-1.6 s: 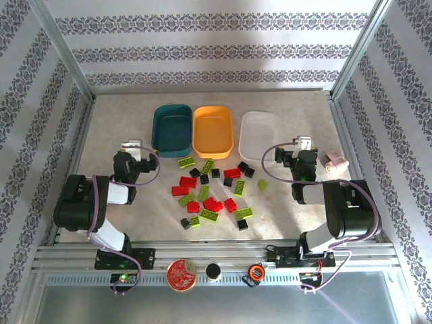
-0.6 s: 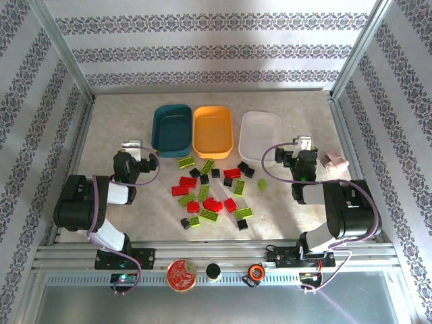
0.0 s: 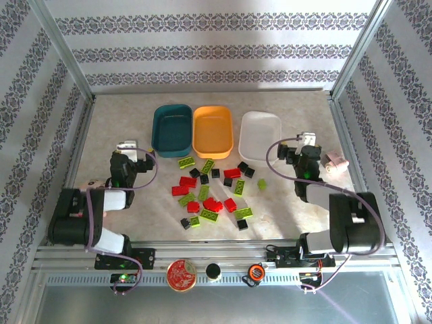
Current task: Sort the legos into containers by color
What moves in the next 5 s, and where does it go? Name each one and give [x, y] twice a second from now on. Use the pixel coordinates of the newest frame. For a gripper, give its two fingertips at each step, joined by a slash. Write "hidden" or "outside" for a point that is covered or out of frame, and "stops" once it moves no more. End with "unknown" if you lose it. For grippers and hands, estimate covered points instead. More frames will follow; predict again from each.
small green lego brick: [262, 184] [262, 184] [262, 184] [262, 184] hidden hidden hidden hidden hidden [257, 137] [257, 137]
robot's left gripper: [126, 150]/[149, 150] [109, 148]/[126, 134] [124, 143]/[135, 132] [158, 164]/[173, 158] [160, 172]/[175, 167] [162, 176]/[177, 170] [162, 180]/[178, 175] [161, 183]/[178, 178] [170, 196]/[188, 195] [170, 188]/[191, 191] [169, 186]/[187, 188]
robot's right gripper: [285, 143]/[308, 145] [303, 132]/[323, 146] [283, 146]/[301, 158] [259, 176]/[276, 180] [256, 183]/[268, 184] [257, 181]/[261, 181] [257, 143]/[261, 144] [255, 132]/[261, 134] [253, 135]/[267, 139] [251, 146]/[266, 149] [251, 145]/[266, 148]

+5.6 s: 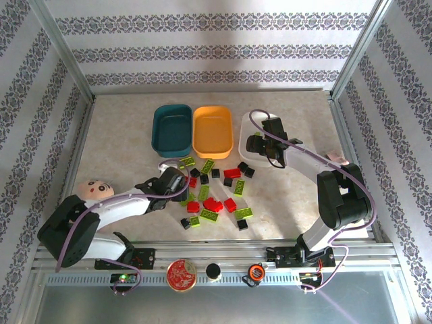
short red lego brick: [230, 205] [230, 205] [230, 205] [230, 205] [230, 205] [230, 205] hidden hidden hidden [188, 153] hidden
robot's left gripper: [164, 187]/[184, 188] [164, 190]/[182, 191] [167, 188]/[181, 189] [164, 145]/[178, 142] [167, 131]/[180, 127] [166, 132]/[187, 126] [169, 179]/[189, 175] [165, 178]/[184, 174] [155, 179]/[175, 175] [146, 178]/[167, 174] [150, 187]/[170, 182]
robot's right gripper: [251, 144]/[266, 147] [251, 144]/[266, 147] [251, 145]/[266, 148] [251, 148]/[266, 152] [252, 152]/[267, 155] [247, 163]/[263, 165] [239, 195]/[255, 194] [228, 209]/[241, 204] [229, 206]/[235, 204] [201, 170]/[207, 167] [171, 133]/[178, 131]

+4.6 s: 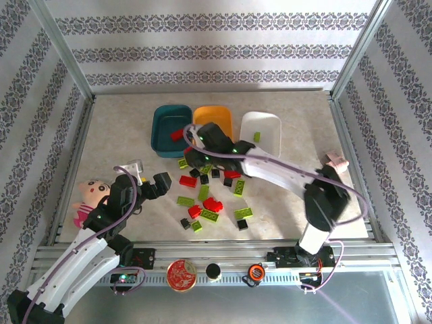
short red lego brick: [188, 153] hidden [167, 147] [167, 147] [167, 147] [167, 147] hidden hidden hidden [167, 147] [167, 147]
black lego brick: [185, 223] [185, 223] [185, 223] hidden hidden hidden hidden hidden [223, 123] stops
robot's left gripper: [146, 179]/[167, 175] [151, 188]/[172, 184] [168, 208]/[186, 209] [174, 220]/[190, 222] [177, 219]/[188, 221] [179, 218]/[185, 219] [187, 170]/[193, 170] [208, 128]/[218, 127] [198, 133]/[218, 131] [179, 162]/[199, 162] [161, 171]/[182, 170]
robot's right gripper: [189, 157]/[194, 155] [168, 131]/[179, 128] [187, 148]/[200, 145] [201, 161]/[214, 158] [207, 156]/[221, 153] [212, 157]/[225, 154] [223, 161]/[237, 159] [233, 176]/[247, 174] [235, 188]/[250, 186] [233, 192]/[249, 191] [236, 188]/[245, 188]

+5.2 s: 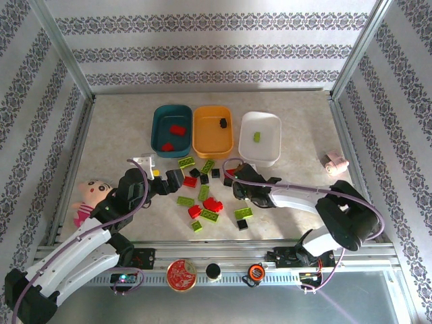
long green lego brick: hidden [243, 169] hidden [250, 146] stops
long red lego brick: [188, 182] [188, 182] [188, 182] [188, 182] [188, 182] [188, 182] hidden [184, 159] [181, 150] [179, 142] [179, 142]
robot's left gripper: [160, 172]/[181, 171] [158, 172]/[180, 172] [158, 179]/[179, 178] [162, 189]/[182, 189] [177, 183]/[197, 186] [177, 182]/[196, 186] [179, 181]/[192, 184] [166, 145]/[180, 143] [164, 134]/[185, 128] [170, 161]/[189, 158] [163, 173]/[183, 169]
robot's right gripper: [237, 188]/[244, 188] [244, 170]/[250, 170] [260, 141]/[265, 142] [251, 138]/[266, 141] [248, 147]/[263, 150] [250, 147]/[266, 149] [251, 147]/[266, 149] [246, 156]/[262, 158] [243, 174]/[258, 174] [233, 205]/[251, 202] [233, 211]/[250, 206]

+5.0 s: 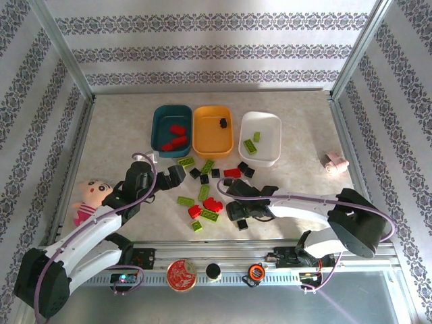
black lego brick: [242, 225] [242, 225] [242, 225] [242, 225] [242, 225] [242, 225] [242, 225] hidden hidden hidden [211, 137]
robot's left gripper: [163, 173]/[183, 169] [162, 174]/[181, 170] [159, 175]/[178, 171] [158, 178]/[178, 174] [157, 181]/[176, 177] [157, 182]/[177, 178] [157, 183]/[177, 179] [158, 185]/[177, 181] [158, 186]/[178, 182] [174, 190]/[194, 192] [187, 202]/[201, 208]
robot's right gripper: [233, 212]/[250, 207] [235, 211]/[248, 207] [236, 175]/[249, 173] [250, 136]/[262, 138] [247, 140]/[265, 143] [236, 208]/[253, 204] [239, 223]/[249, 220] [232, 193]/[238, 192] [215, 135]/[224, 134] [214, 143]/[229, 142] [227, 164]/[243, 162]

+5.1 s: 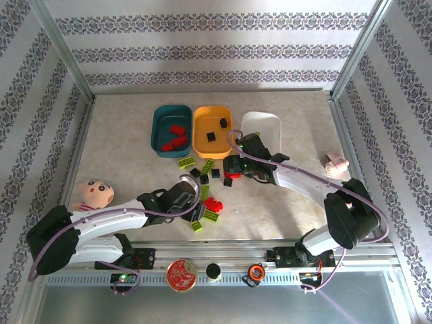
black lego brick: [205, 179] [205, 179] [205, 179] [205, 179] [205, 179] [205, 179] hidden hidden hidden [215, 147] [215, 147]
robot's left gripper: [187, 203]/[201, 209] [188, 207]/[200, 214] [191, 208]/[197, 212] [175, 167]/[181, 168] [163, 132]/[171, 131] [162, 142]/[182, 136] [156, 171]/[175, 166] [153, 178]/[172, 173] [155, 181]/[173, 176] [161, 189]/[180, 185] [184, 180]/[198, 182]
robot's right gripper: [227, 164]/[243, 162] [229, 163]/[245, 162] [231, 163]/[246, 162] [232, 165]/[248, 165] [231, 176]/[247, 175] [207, 192]/[221, 186] [200, 183]/[214, 178] [202, 180]/[210, 178] [203, 159]/[209, 157] [203, 138]/[216, 137] [216, 143]/[230, 142]

